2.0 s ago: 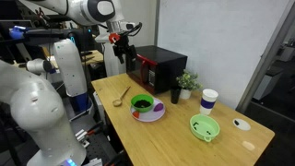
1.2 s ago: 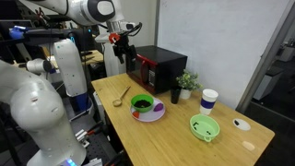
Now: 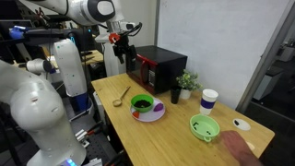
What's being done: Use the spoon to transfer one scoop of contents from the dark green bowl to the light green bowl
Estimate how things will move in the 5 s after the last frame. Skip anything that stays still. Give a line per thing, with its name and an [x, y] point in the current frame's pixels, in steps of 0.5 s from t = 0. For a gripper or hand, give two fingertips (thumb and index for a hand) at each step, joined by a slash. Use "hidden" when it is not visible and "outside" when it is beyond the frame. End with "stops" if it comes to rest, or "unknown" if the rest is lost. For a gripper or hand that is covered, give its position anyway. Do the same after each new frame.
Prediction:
light green bowl: [205, 128] [176, 123] [173, 123] stops
human hand: [221, 140]/[220, 133] [183, 135]/[180, 128] outside outside outside outside outside outside outside outside outside
gripper: [134, 65]/[123, 63] [134, 65]/[123, 63] [134, 65]/[123, 63] [134, 65]/[123, 63] [134, 65]/[123, 63] [134, 65]/[123, 63] [134, 65]/[123, 63] [134, 65]/[123, 63] [134, 65]/[124, 63] [133, 67]/[122, 65] [121, 69]/[110, 66]

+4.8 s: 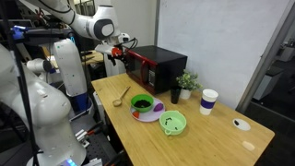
gripper: [127, 68]/[116, 65] [116, 72]/[104, 70] [118, 80]/[106, 79] [123, 85]/[112, 85] [125, 88]/[113, 88] [124, 91]/[113, 91] [124, 93]/[113, 93] [125, 95]/[114, 94] [125, 96]/[115, 95] [126, 96]/[117, 95] [125, 97]/[118, 96]

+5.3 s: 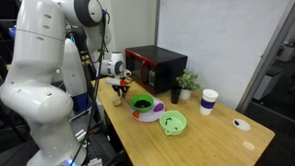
wooden spoon: [122, 97] [123, 95] [123, 85] [120, 73] [127, 69] [135, 72] [142, 77] [145, 80] stops
gripper: [124, 96]/[120, 96] [126, 95]/[123, 95] [127, 84]/[124, 84] [123, 73]/[121, 73] [130, 68]/[128, 68] [139, 74]/[138, 74] [144, 79]/[143, 79] [145, 83]/[145, 83] [147, 84]/[147, 84] [147, 84]/[147, 84] [151, 83]/[151, 83]

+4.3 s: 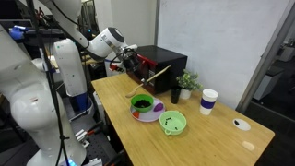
wooden spoon: [147, 82] [147, 80] [146, 79] [146, 79] [146, 80] [147, 81] [148, 82] [150, 85] [151, 84] [151, 76] [150, 77]
gripper: [147, 84]/[147, 84] [148, 84]/[149, 84] [150, 83]/[151, 83] [146, 82]/[147, 82] [147, 84]/[148, 83] [147, 84]/[148, 83] [148, 86]/[149, 85] [150, 89]/[151, 88] [152, 87]/[153, 86] [151, 79]/[152, 78] [150, 78]/[151, 77]

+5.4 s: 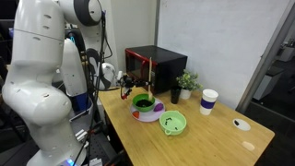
wooden spoon: [150, 80] [150, 80] [148, 83] [147, 85] [145, 86] [143, 87] [143, 88] [143, 89] [144, 91] [145, 93] [147, 96]
gripper: [151, 83]/[151, 83] [151, 84]/[151, 83] [150, 86]/[150, 85] [148, 89]/[148, 88] [146, 89]/[146, 89] [144, 90]/[144, 89] [142, 91]/[143, 90] [142, 92]/[143, 91] [144, 94]/[144, 93] [147, 99]/[148, 98] [149, 101]/[150, 100]

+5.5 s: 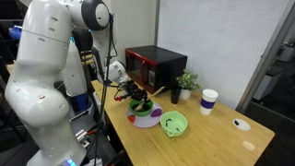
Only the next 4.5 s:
wooden spoon: [148, 99] [148, 100] [148, 101] [148, 102] [149, 102] [149, 102] [150, 102] [151, 102] stops

